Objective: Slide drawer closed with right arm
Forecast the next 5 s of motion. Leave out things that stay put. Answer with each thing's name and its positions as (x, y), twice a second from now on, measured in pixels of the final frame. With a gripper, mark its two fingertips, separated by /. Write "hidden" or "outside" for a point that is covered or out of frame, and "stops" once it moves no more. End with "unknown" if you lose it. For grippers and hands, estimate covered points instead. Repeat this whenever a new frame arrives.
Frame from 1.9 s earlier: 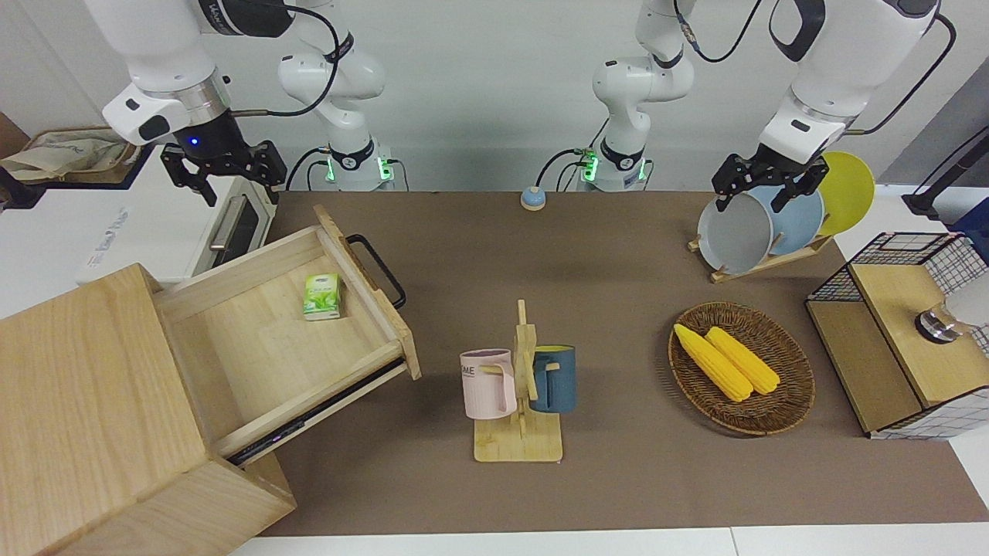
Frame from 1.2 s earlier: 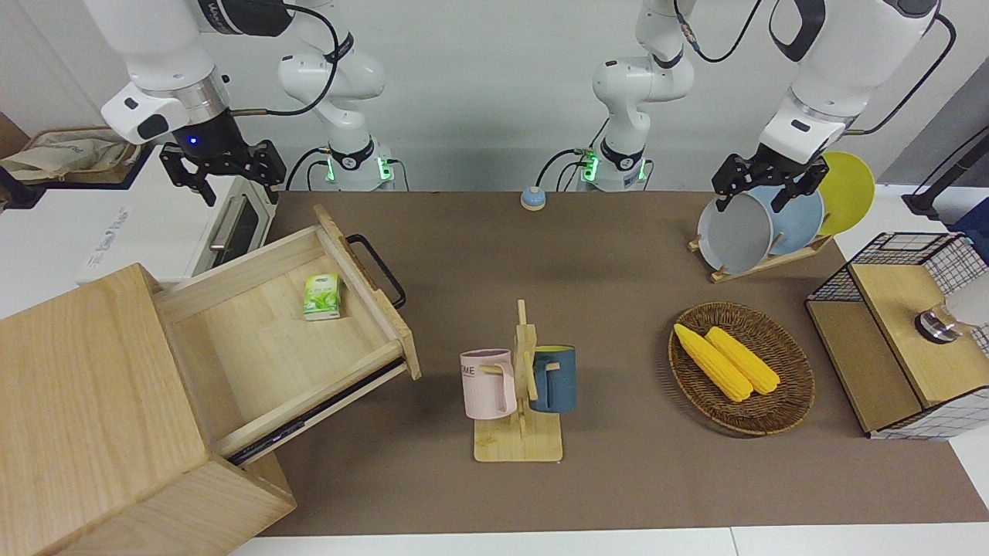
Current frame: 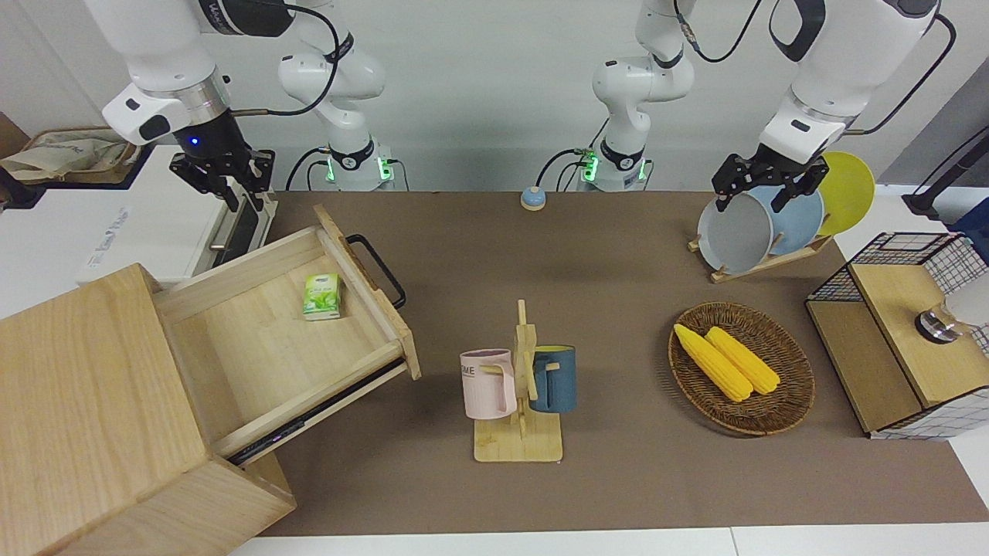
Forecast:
wooden drawer with black handle: (281, 335) (281, 335) (281, 335) (281, 335) (281, 335) (281, 335) (281, 335) (281, 335) (274, 339) (257, 347) (237, 358)
small green box: (321, 297) (321, 297) (321, 297) (321, 297) (321, 297) (321, 297) (321, 297) (321, 297) (314, 300) (297, 308) (275, 318)
left gripper: (233, 208)/(260, 207) (245, 207)/(254, 206) (279, 191)/(285, 189) (347, 178)/(353, 177) (408, 185)/(414, 184) (430, 217)/(436, 217) (429, 247)/(435, 247) (420, 272)/(426, 272) (394, 303)/(401, 302) (370, 320)/(378, 318) (348, 331)/(356, 329)

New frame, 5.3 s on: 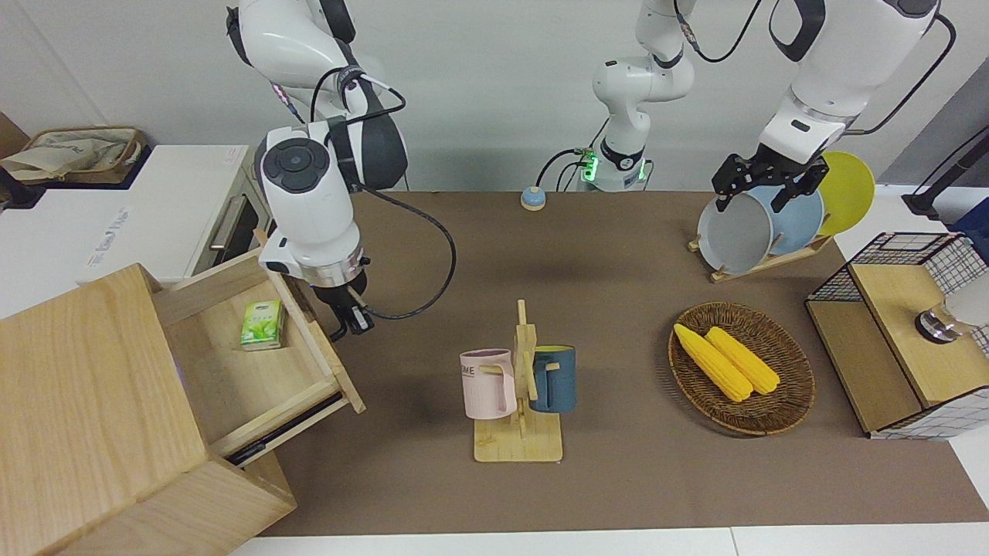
wooden drawer with black handle: (224, 365) (188, 383) (152, 402) (127, 414) stops
left gripper: (334, 338)/(342, 337) (293, 345)/(301, 343) (253, 352)/(260, 349) (225, 357)/(233, 354) (224, 357)/(231, 354) (232, 353)/(240, 351) (275, 342)/(282, 341) (318, 324)/(324, 323) (325, 293)/(331, 293) (309, 261)/(323, 261) (282, 241)/(317, 241)

